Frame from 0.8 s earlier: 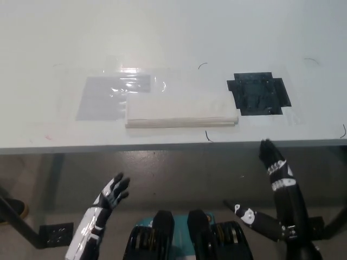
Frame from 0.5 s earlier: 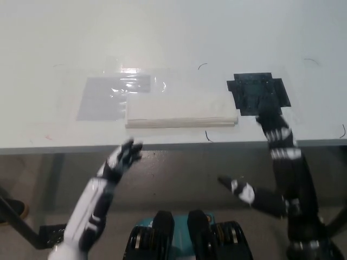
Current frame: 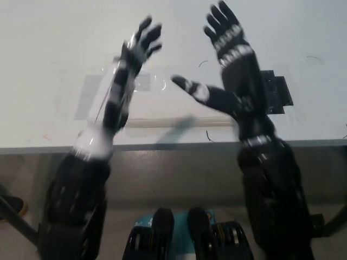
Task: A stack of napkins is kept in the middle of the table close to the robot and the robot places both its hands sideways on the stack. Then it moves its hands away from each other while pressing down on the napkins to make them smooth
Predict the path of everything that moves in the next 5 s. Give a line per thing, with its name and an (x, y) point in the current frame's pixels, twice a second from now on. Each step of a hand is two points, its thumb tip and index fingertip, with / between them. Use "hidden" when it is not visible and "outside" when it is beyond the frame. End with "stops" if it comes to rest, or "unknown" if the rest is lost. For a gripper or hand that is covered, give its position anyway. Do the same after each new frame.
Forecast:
left robot hand: (125, 43)/(150, 18) (156, 11)/(170, 3) (170, 22)/(179, 26) (169, 30)/(175, 38) (164, 44)/(168, 52) (162, 55)/(164, 62) (154, 60)/(157, 64) (116, 68)/(122, 69) (69, 95)/(76, 87) (62, 136)/(76, 121) (53, 186)/(71, 165)
right robot hand: (172, 79)/(221, 2) (158, 48)/(196, 3) (177, 52)/(202, 18) (177, 46)/(204, 31) (169, 61)/(196, 52) (167, 76)/(191, 65) (184, 77)/(208, 64) (220, 77)/(243, 64) (249, 89)/(273, 65) (271, 122)/(307, 88) (279, 175)/(325, 122)

